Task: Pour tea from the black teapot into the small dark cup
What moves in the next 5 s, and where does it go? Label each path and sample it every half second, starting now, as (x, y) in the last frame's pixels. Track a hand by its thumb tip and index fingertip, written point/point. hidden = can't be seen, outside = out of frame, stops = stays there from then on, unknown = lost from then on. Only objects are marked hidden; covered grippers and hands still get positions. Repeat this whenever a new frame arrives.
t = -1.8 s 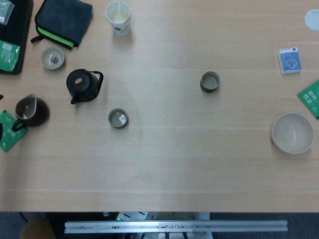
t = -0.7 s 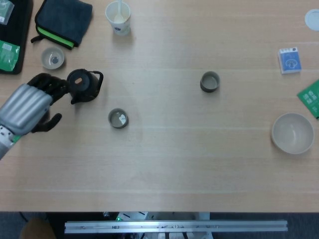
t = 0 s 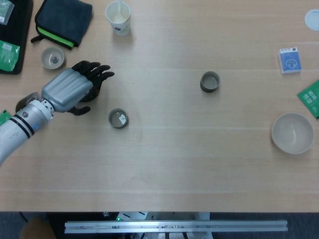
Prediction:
black teapot: (84, 86) (84, 85) (83, 81) (81, 78) (77, 81) (75, 83) (74, 84) (74, 84) (69, 81) (63, 80) (62, 79)
five-fingered robot hand: (90, 108)/(114, 74) (93, 98)/(114, 65) (93, 87)/(111, 54) (88, 81)/(103, 49) (84, 86)/(95, 59) (81, 88)/(89, 60) (83, 89)/(95, 56) (91, 86)/(106, 51) (87, 72)/(98, 34) (80, 70)/(87, 31) (72, 73)/(81, 38)

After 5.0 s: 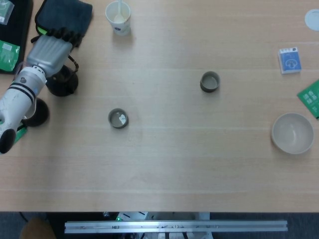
black teapot: (62, 79) (61, 79) (61, 79) (61, 79) (65, 82) (70, 86) (79, 91) (83, 92) stops
five-fingered robot hand: (72, 73)/(81, 38) (67, 64)/(63, 45) (61, 64)/(49, 53) (56, 78)/(43, 61) (60, 85)/(48, 69) (65, 93)/(53, 78) (73, 101)/(61, 88) (71, 92)/(61, 74) (81, 89)/(74, 61) (91, 87)/(85, 55) (97, 86)/(86, 62)

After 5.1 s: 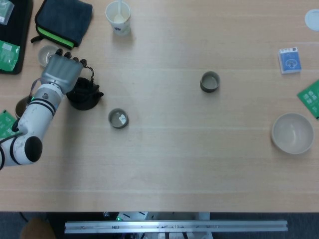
black teapot: (83, 93) (83, 96) (83, 98) stops
five-fingered robot hand: (99, 86)/(86, 64) (101, 89)/(87, 69) (89, 84)/(81, 76) (88, 100)/(82, 83) (97, 108)/(86, 87) (104, 111)/(89, 93) (102, 113)/(87, 96) (96, 115)/(80, 100) (97, 119)/(80, 104) (97, 124)/(79, 112) (98, 128)/(78, 121)

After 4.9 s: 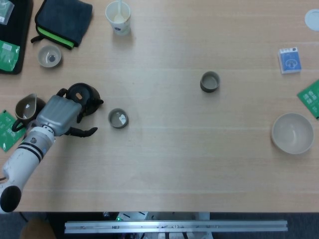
black teapot: (84, 99) (83, 104) (78, 109) (76, 107) (76, 96) (77, 88) (74, 90) (75, 98) (81, 104) (87, 106) (90, 104)
five-fingered robot hand: (97, 128)/(79, 121) (99, 126)/(76, 123) (102, 109)/(79, 106) (103, 94)/(79, 91) (95, 86)/(76, 82) (85, 80)/(74, 76) (85, 78)/(73, 75) (91, 89)/(81, 85) (99, 99)/(91, 96) (107, 104)/(100, 101) (112, 106)/(106, 103)

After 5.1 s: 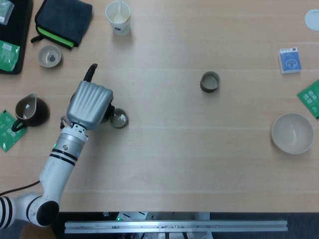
black teapot: (90, 104) (91, 103) (90, 103) (90, 102) (92, 103) (100, 107) (100, 97) (97, 92) (92, 87) (89, 85) (86, 85)
five-fingered robot hand: (113, 107)/(107, 104) (114, 108)/(109, 105) (114, 108)/(109, 105) (114, 107)/(108, 104) (114, 106)/(108, 103) (115, 104)/(109, 98) (109, 89)/(106, 85) (100, 78)/(98, 75) (91, 73)/(90, 69) (88, 72)/(85, 68) (96, 75)/(85, 67)

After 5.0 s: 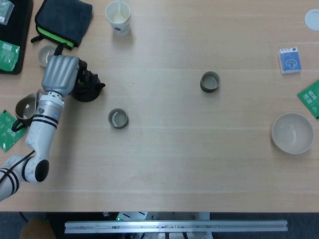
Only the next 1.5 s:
five-fingered robot hand: (96, 75)/(85, 68) (101, 74)/(94, 57) (88, 83)/(85, 55) (48, 114)/(51, 74)

